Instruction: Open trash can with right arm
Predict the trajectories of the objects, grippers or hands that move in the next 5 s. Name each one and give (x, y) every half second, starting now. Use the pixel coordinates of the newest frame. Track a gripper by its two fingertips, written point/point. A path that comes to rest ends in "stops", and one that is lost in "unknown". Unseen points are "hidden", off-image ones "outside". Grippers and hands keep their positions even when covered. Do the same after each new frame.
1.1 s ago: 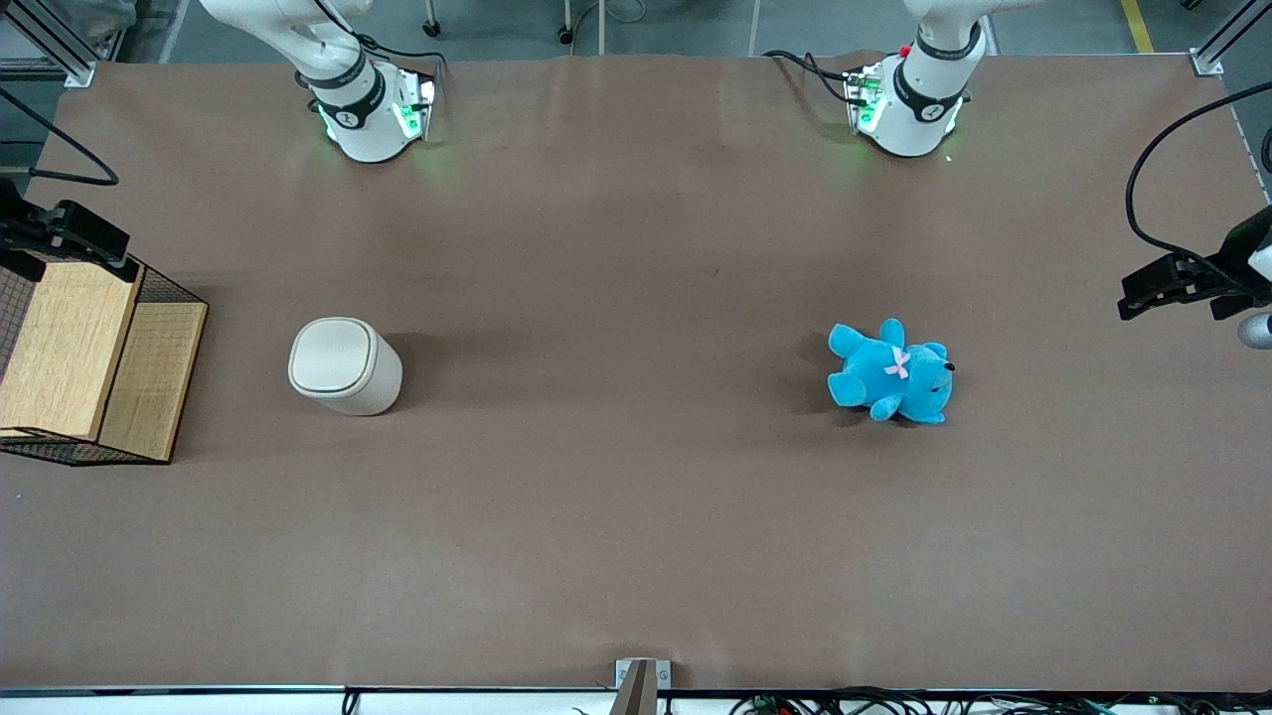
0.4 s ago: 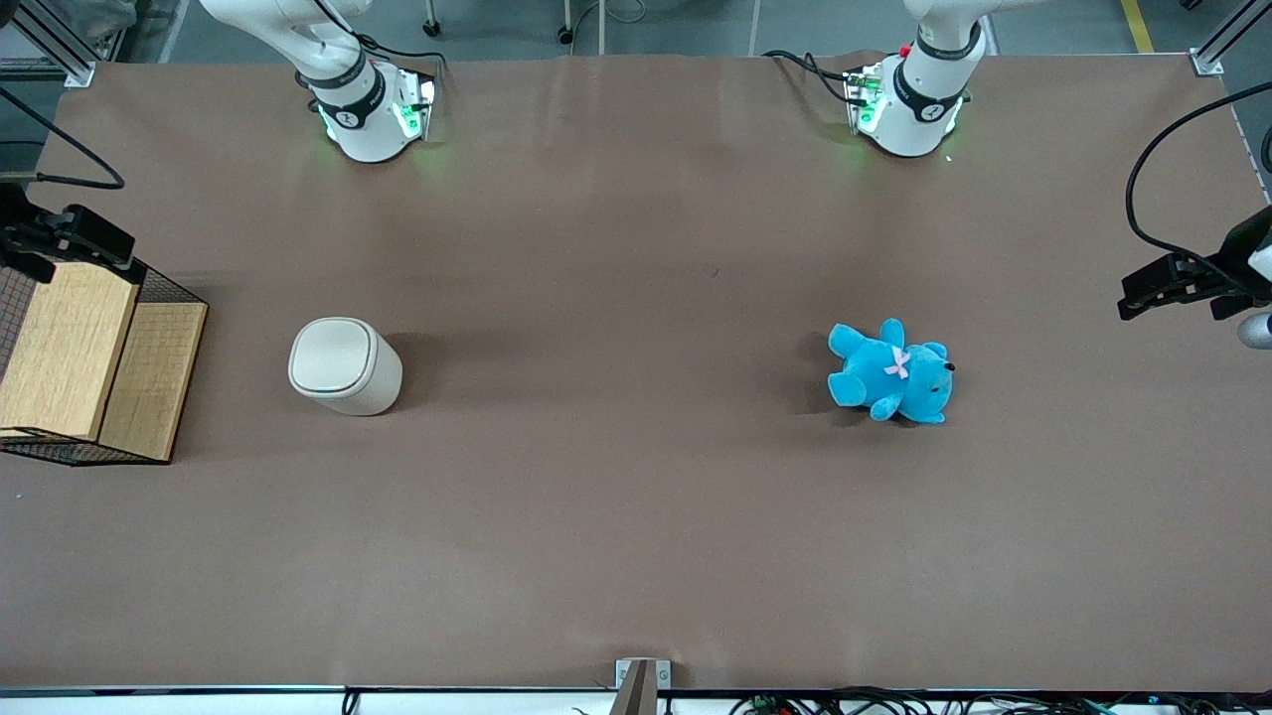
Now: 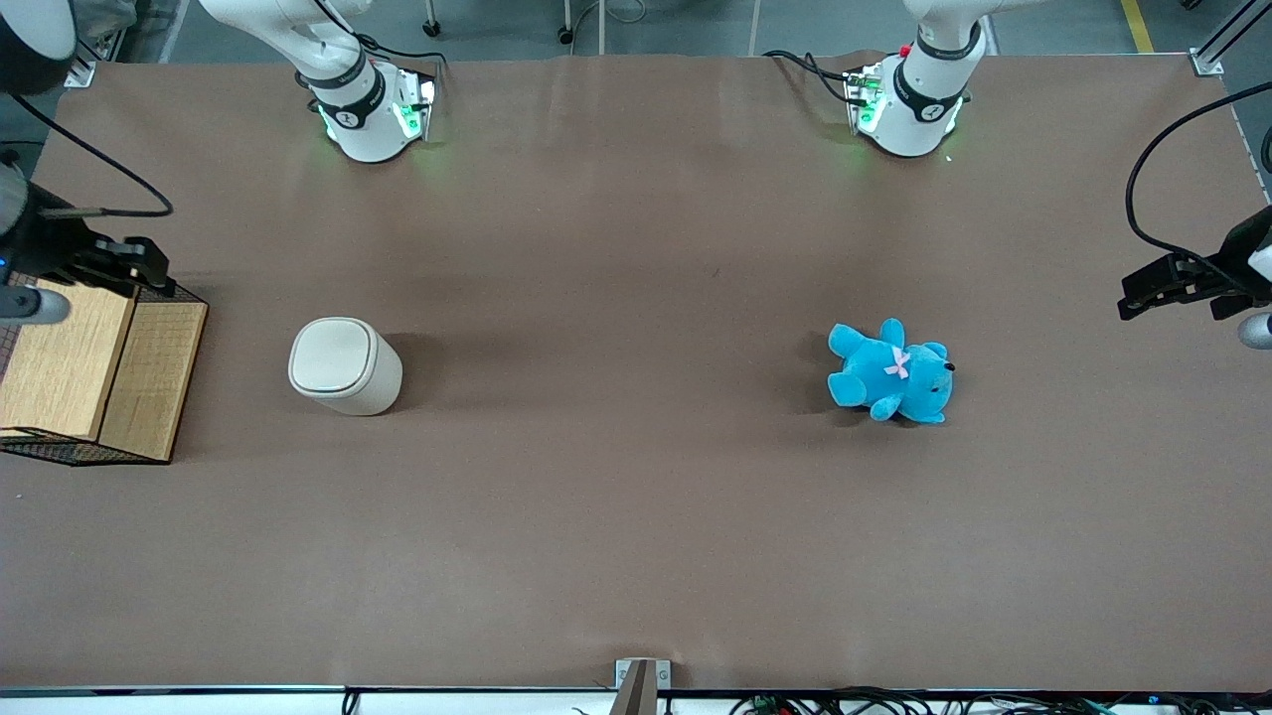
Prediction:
gripper: (137, 292)/(175, 291) (231, 315)/(232, 315) (279, 335)/(279, 334) (308, 344)/(309, 344) (329, 349)/(329, 349) (341, 354)/(341, 354) (345, 352)/(345, 352) (349, 350)/(349, 350) (352, 350)/(353, 350) (352, 351)/(353, 351) (341, 346)/(341, 346)

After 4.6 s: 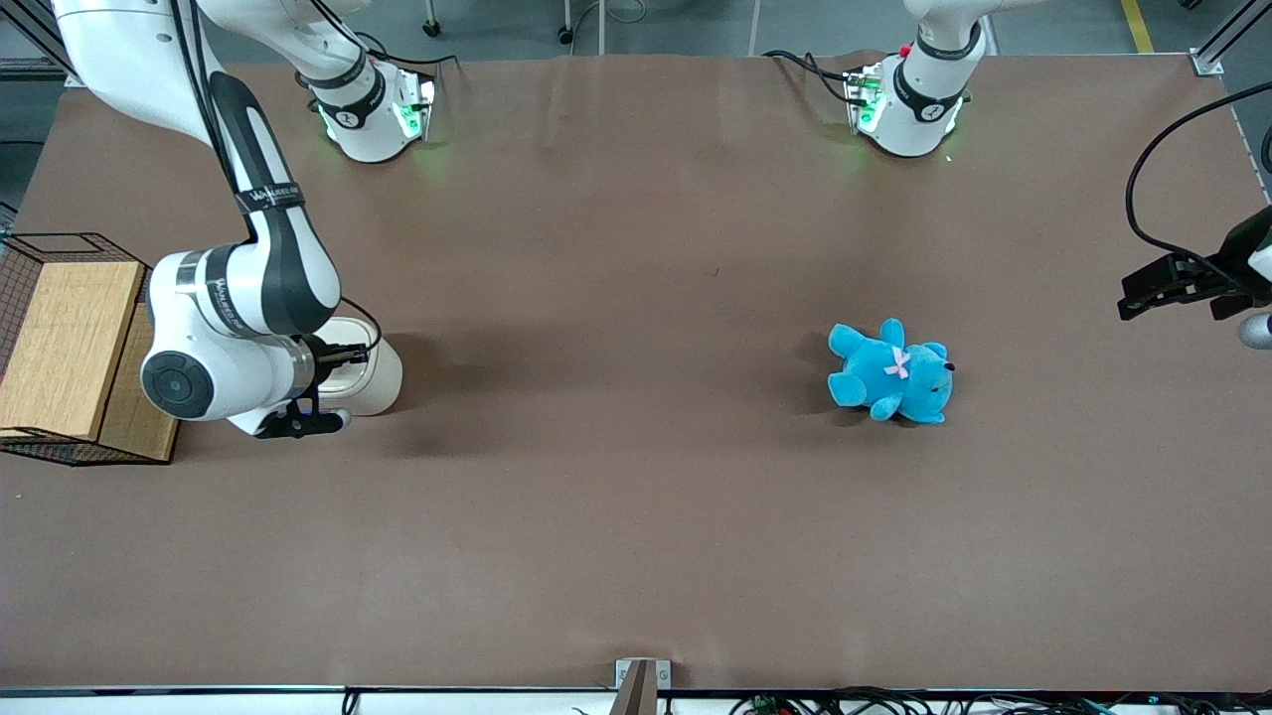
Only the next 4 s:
gripper: (352, 351)/(352, 351) (330, 345)/(331, 345) (261, 337)/(270, 336) (154, 339)/(215, 336) (54, 280)/(140, 275) (87, 279)/(167, 274) stops

